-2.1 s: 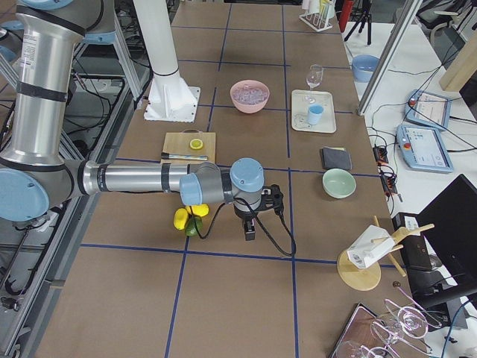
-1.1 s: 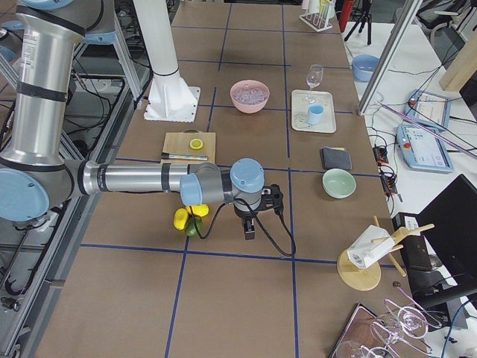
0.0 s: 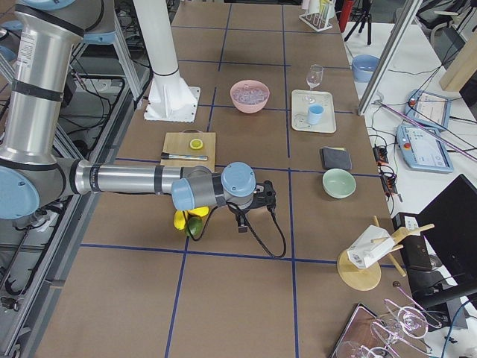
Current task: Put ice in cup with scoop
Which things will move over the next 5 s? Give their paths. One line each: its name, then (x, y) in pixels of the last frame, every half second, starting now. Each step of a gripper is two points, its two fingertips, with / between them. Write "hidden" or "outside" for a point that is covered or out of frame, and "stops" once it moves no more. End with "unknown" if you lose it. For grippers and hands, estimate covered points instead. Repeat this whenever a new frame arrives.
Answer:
metal ice scoop: (255, 195) (255, 195) (255, 195) (255, 195) (255, 195) (255, 193) (254, 186) (253, 165) (252, 143) (252, 123) (253, 105)
robot's left gripper: outside/(271, 2) outside/(271, 2) outside/(271, 2) outside/(270, 2) outside/(270, 3) outside/(270, 3) outside/(270, 3) outside/(270, 3) (275, 14)/(268, 18) (279, 30)/(268, 32) (278, 45)/(265, 45)
robot's right gripper: (239, 200)/(242, 225) (239, 190)/(241, 212) (238, 182)/(238, 202) (233, 182)/(233, 201) (228, 185)/(228, 203) (227, 190)/(227, 200) (226, 191)/(226, 196) (227, 173)/(228, 177) (225, 152)/(226, 156) (228, 134)/(230, 138) (235, 114)/(237, 117)

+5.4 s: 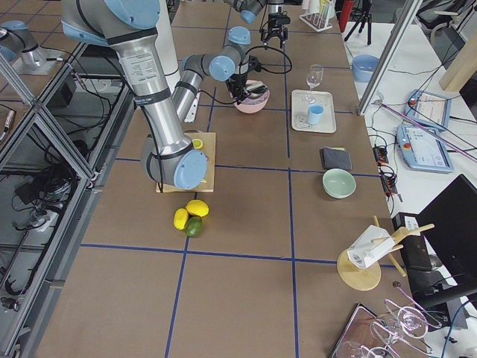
metal ice scoop: (253, 90) (249, 90) (247, 89) (246, 88) (244, 89) (243, 91) (242, 92) (243, 93) (244, 94) stops
robot's left gripper: (279, 50)/(266, 51) (280, 54)/(266, 56) (279, 57)/(265, 59) stops
robot's right gripper: (235, 102)/(238, 104) (234, 97)/(237, 99) (235, 95)/(239, 96) (235, 90)/(240, 91) (235, 89)/(239, 90) (233, 90)/(238, 91) (233, 89)/(237, 90) (232, 92)/(236, 93) (231, 94)/(235, 96) (229, 104)/(233, 106) (228, 110)/(231, 112)

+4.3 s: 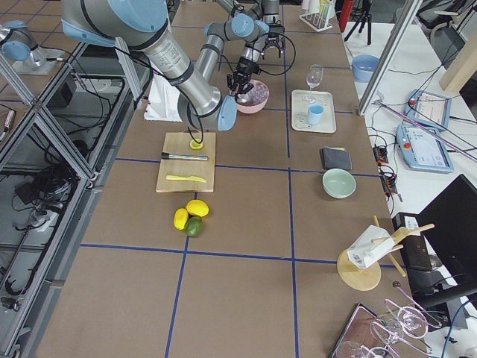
robot's right gripper: (230, 99)/(234, 101) (228, 108)/(231, 110) (228, 110)/(232, 111) (230, 112)/(233, 114) (231, 113)/(234, 115) (231, 116)/(234, 118) (230, 112)/(234, 115) (230, 113)/(234, 115) (231, 113)/(234, 116) (229, 112)/(232, 115) (227, 112)/(230, 115)

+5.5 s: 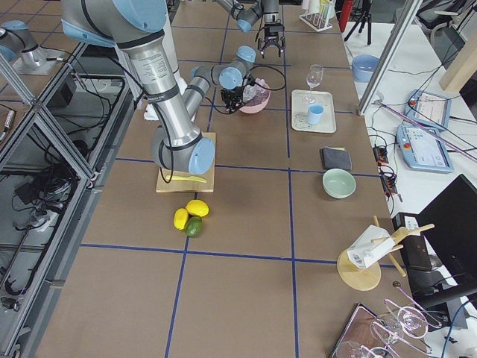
metal ice scoop: (247, 94) (247, 95) (247, 95) (247, 94) (252, 92) (264, 91) (277, 91) (291, 95) (304, 98) (309, 101) (308, 103)
robot's right gripper: (226, 110)/(229, 113) (227, 110)/(230, 112) (228, 110)/(231, 112) (228, 110)/(231, 112) (229, 107)/(232, 109) (237, 104)/(240, 107) (255, 104)/(258, 107) (274, 106)/(276, 109) (282, 110)/(285, 113) stops

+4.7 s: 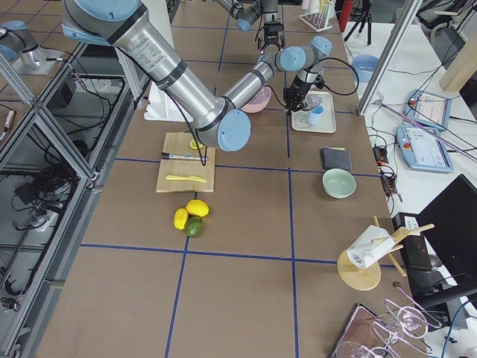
metal ice scoop: (309, 101) (308, 104) (307, 106) (306, 106) (305, 105) (304, 104) (304, 103) (305, 103) (298, 112) (287, 130) (277, 150)
robot's right gripper: (285, 112)/(288, 115) (286, 112)/(289, 115) (286, 112)/(289, 115) (285, 112)/(288, 115) (285, 111)/(289, 113) (287, 109)/(291, 111) (289, 107)/(293, 109) (289, 107)/(293, 109) (281, 118)/(285, 120) (261, 138)/(264, 141) (246, 164)/(247, 168)

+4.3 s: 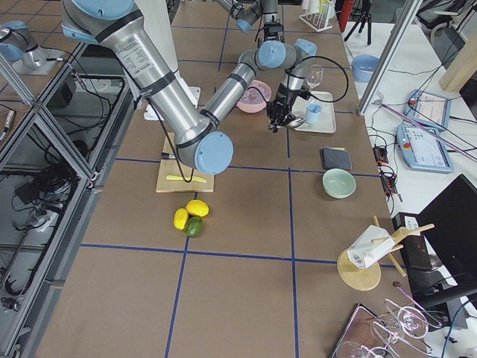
metal ice scoop: (291, 122) (281, 142) (271, 161) (261, 180) (258, 186) (256, 192) (255, 196) stops
robot's left gripper: (278, 58)/(263, 60) (278, 58)/(263, 60) (278, 58)/(263, 59) (278, 58)/(263, 59) (278, 57)/(263, 59) (278, 57)/(264, 58) (278, 57)/(263, 58) (278, 57)/(263, 58) (278, 57)/(264, 58) (280, 50)/(267, 53) (288, 21)/(278, 28)
robot's right gripper: (271, 129)/(275, 131) (250, 152)/(253, 156) (243, 175)/(243, 179) (230, 184)/(230, 189) (225, 190)/(225, 194) (225, 193)/(224, 197) (225, 195)/(224, 199) (226, 195)/(225, 199) (227, 190)/(225, 201) (229, 171)/(227, 190) (241, 178)/(240, 199)

